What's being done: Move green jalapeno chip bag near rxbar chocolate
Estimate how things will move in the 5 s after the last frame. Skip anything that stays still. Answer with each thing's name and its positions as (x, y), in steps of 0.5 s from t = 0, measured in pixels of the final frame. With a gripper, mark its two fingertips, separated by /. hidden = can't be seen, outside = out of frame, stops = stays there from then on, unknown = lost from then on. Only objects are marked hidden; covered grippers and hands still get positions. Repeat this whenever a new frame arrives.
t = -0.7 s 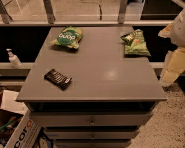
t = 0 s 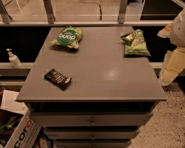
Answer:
white robot gripper with yellow fingers: (162, 84)/(158, 35) (157, 81)/(156, 37) (152, 78)/(154, 39) (147, 73)/(153, 39) (146, 63)/(156, 36) (144, 55)/(157, 34) (138, 51)/(151, 34) (132, 51)/(148, 35) (130, 52)/(144, 38) (130, 51)/(139, 41) (134, 49)/(138, 43)

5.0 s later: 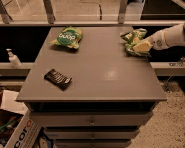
green jalapeno chip bag: (136, 42) (125, 43) (115, 43) (102, 45) (83, 49) (74, 56) (72, 60) (73, 63) (74, 64) stops
white robot gripper with yellow fingers: (134, 49)/(138, 43) (125, 49)/(129, 42) (117, 50)/(119, 41) (105, 52)/(107, 42) (89, 57)/(90, 46) (80, 63)/(81, 52) (78, 68)/(78, 57) (79, 72)/(79, 60) (79, 73)/(79, 61) (81, 75)/(80, 60) (88, 83)/(81, 58)

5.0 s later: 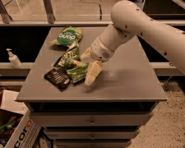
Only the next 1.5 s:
white robot gripper with yellow fingers: (88, 83)/(81, 58) (93, 81)/(85, 53) (104, 76)/(94, 47) (113, 72)/(101, 43)

